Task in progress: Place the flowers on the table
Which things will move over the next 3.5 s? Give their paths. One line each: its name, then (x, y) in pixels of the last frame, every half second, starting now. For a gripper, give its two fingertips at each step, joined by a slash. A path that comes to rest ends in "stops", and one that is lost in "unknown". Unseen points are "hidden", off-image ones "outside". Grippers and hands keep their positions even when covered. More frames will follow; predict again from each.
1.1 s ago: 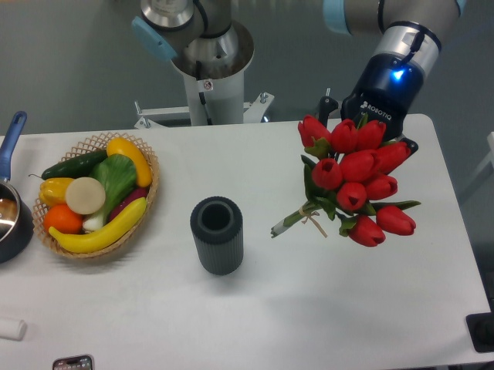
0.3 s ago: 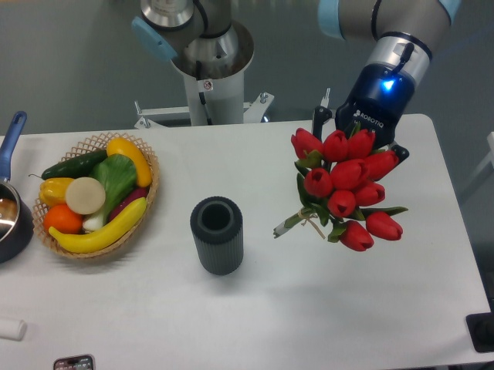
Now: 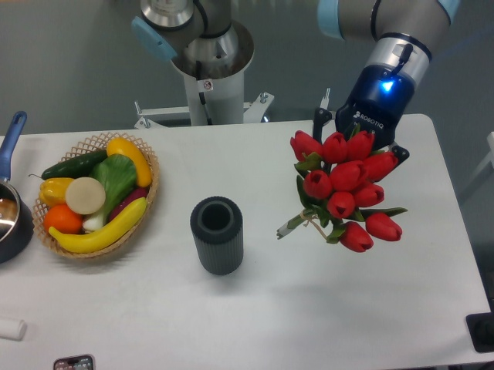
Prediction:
red tulip bouquet: (345, 190) (346, 204) (346, 215) (322, 233) (312, 255) (313, 278) (313, 293) (310, 290)
gripper: (343, 201)/(316, 188) (357, 211)/(331, 201) (365, 211)/(341, 204) (344, 221)/(324, 212) (331, 242)/(313, 232) (336, 264)/(318, 253) (340, 272)/(322, 261) (356, 271)/(317, 248)

